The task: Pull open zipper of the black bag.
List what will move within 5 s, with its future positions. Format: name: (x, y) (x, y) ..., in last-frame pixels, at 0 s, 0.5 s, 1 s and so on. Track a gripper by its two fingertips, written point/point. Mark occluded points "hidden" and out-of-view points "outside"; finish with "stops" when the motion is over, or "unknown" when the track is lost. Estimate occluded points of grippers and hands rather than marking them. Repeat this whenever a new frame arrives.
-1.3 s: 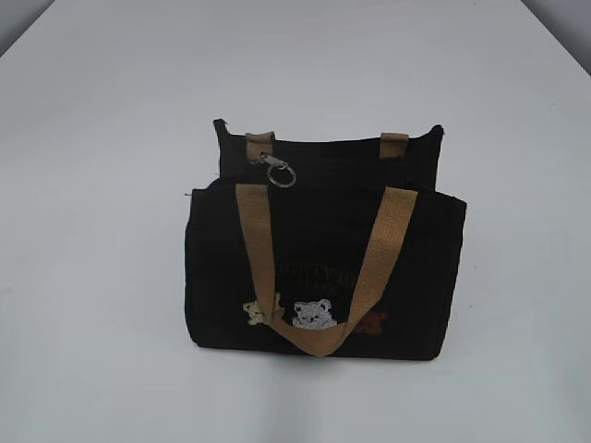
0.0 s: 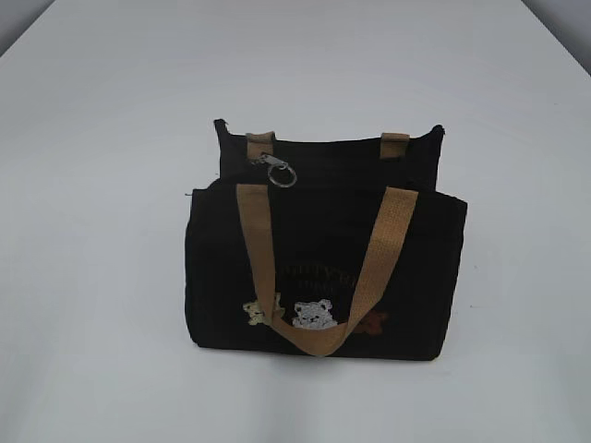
metal zipper pull with ring: (278, 171) (278, 169) (278, 167) (278, 164) (278, 160) (279, 156) (356, 147) (449, 145) (496, 158) (464, 234) hidden
right gripper: outside outside outside (310, 152)/(320, 164) (298, 153)/(307, 163) (286, 154)/(294, 163) (359, 141)/(369, 151) (448, 136)/(459, 148) (491, 143)/(502, 157) (492, 155)/(506, 171) outside

